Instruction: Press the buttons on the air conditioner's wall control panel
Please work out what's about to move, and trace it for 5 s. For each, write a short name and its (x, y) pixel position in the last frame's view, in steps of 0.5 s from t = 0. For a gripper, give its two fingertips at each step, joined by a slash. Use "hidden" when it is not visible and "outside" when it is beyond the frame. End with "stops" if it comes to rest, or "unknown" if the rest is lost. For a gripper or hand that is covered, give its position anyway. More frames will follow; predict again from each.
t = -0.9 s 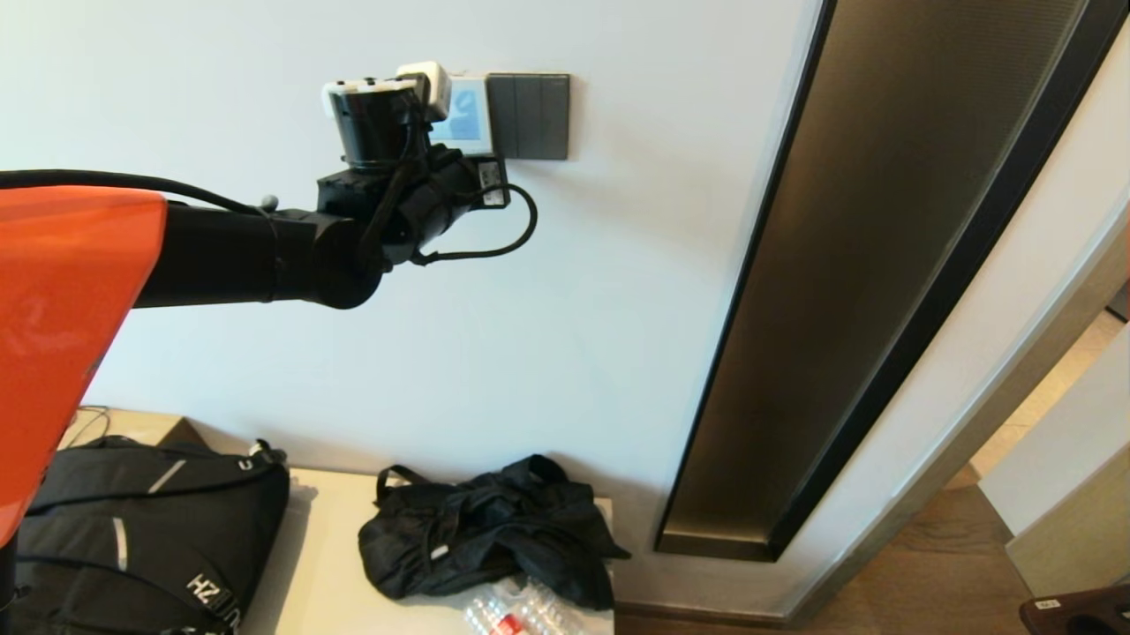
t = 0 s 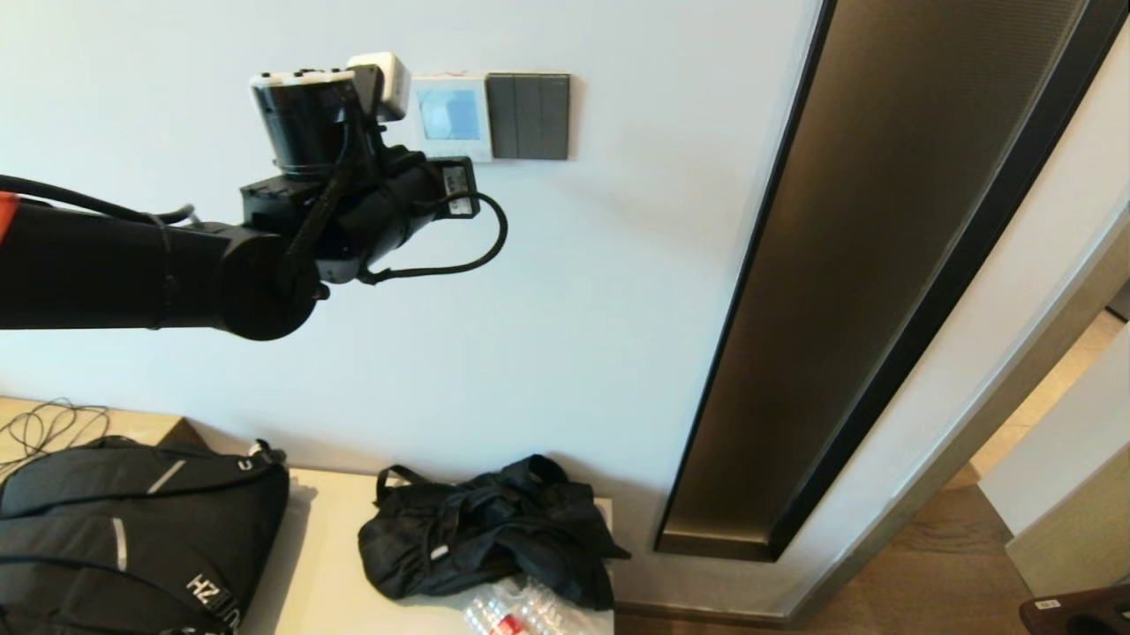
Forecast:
robot's left gripper: (460, 160)/(462, 159) (356, 217)/(358, 217) (127, 348)/(129, 348) (27, 543)/(30, 543) (27, 617)/(30, 616) outside outside outside outside outside outside

